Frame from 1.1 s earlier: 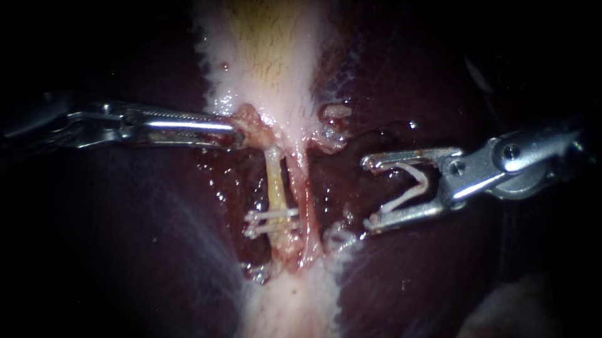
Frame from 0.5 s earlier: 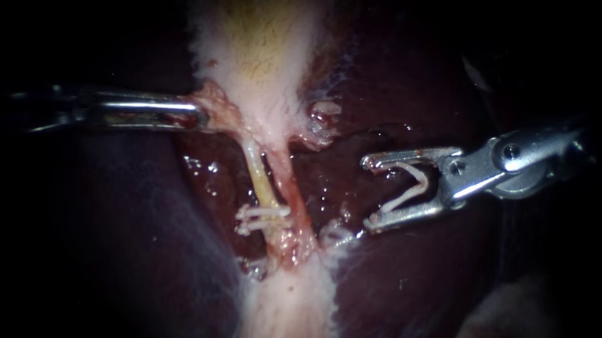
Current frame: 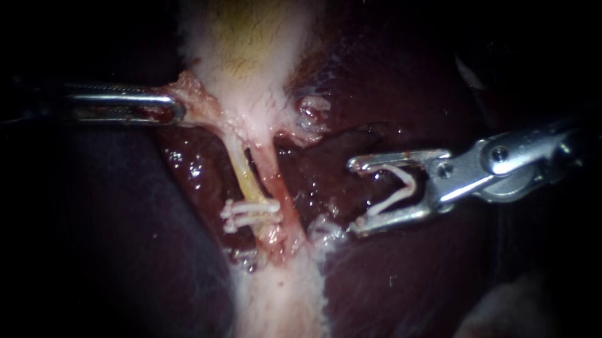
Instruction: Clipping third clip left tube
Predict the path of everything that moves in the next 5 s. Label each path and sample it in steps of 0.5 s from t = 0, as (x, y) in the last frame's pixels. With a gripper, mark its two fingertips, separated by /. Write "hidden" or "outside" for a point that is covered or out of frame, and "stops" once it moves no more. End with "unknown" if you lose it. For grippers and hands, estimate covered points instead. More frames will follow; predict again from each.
white surgical clip: (386, 191) (344, 190) (303, 188) (269, 183) (248, 182) (236, 194) (229, 193) (222, 186) (220, 166) (221, 160) (218, 153)
yellowish duct: (247, 182) (247, 182) (247, 182) (245, 181) (242, 181) (238, 185) (236, 186) (235, 183) (235, 175) (236, 172) (236, 169)
right gripper: (348, 164)/(351, 228) (313, 165)/(307, 223) (278, 166)/(263, 218) (250, 161)/(230, 209) (230, 163)/(213, 208) (214, 179)/(198, 225) (205, 179)/(189, 223) (192, 170)/(180, 211) (188, 150)/(176, 190) (188, 142)/(178, 182) (182, 140)/(175, 170)

